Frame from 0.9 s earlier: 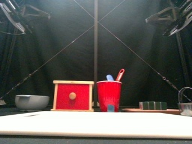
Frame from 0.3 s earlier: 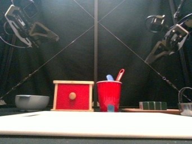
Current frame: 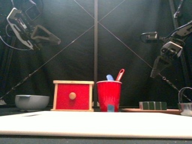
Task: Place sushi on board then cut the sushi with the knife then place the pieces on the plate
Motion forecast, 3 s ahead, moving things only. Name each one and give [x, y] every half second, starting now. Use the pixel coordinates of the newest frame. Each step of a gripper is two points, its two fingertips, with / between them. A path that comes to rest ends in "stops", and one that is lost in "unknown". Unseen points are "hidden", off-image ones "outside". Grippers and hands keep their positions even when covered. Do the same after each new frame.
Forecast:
green toy sushi roll: [153, 106] [153, 106] [153, 106] [153, 106] [153, 103] [151, 97] [149, 88]
robot's left gripper: [53, 41]/[53, 40] [53, 41]/[53, 41] [53, 42]/[53, 42] [52, 44]/[52, 44] [52, 45]/[52, 44] [51, 46]/[51, 46] [50, 46]/[50, 46]
robot's right gripper: [149, 77]/[149, 78] [149, 87]/[147, 88] [148, 99]/[145, 98] [150, 107]/[146, 106] [150, 109]/[148, 108] [145, 91]/[148, 95] [143, 82]/[151, 89]

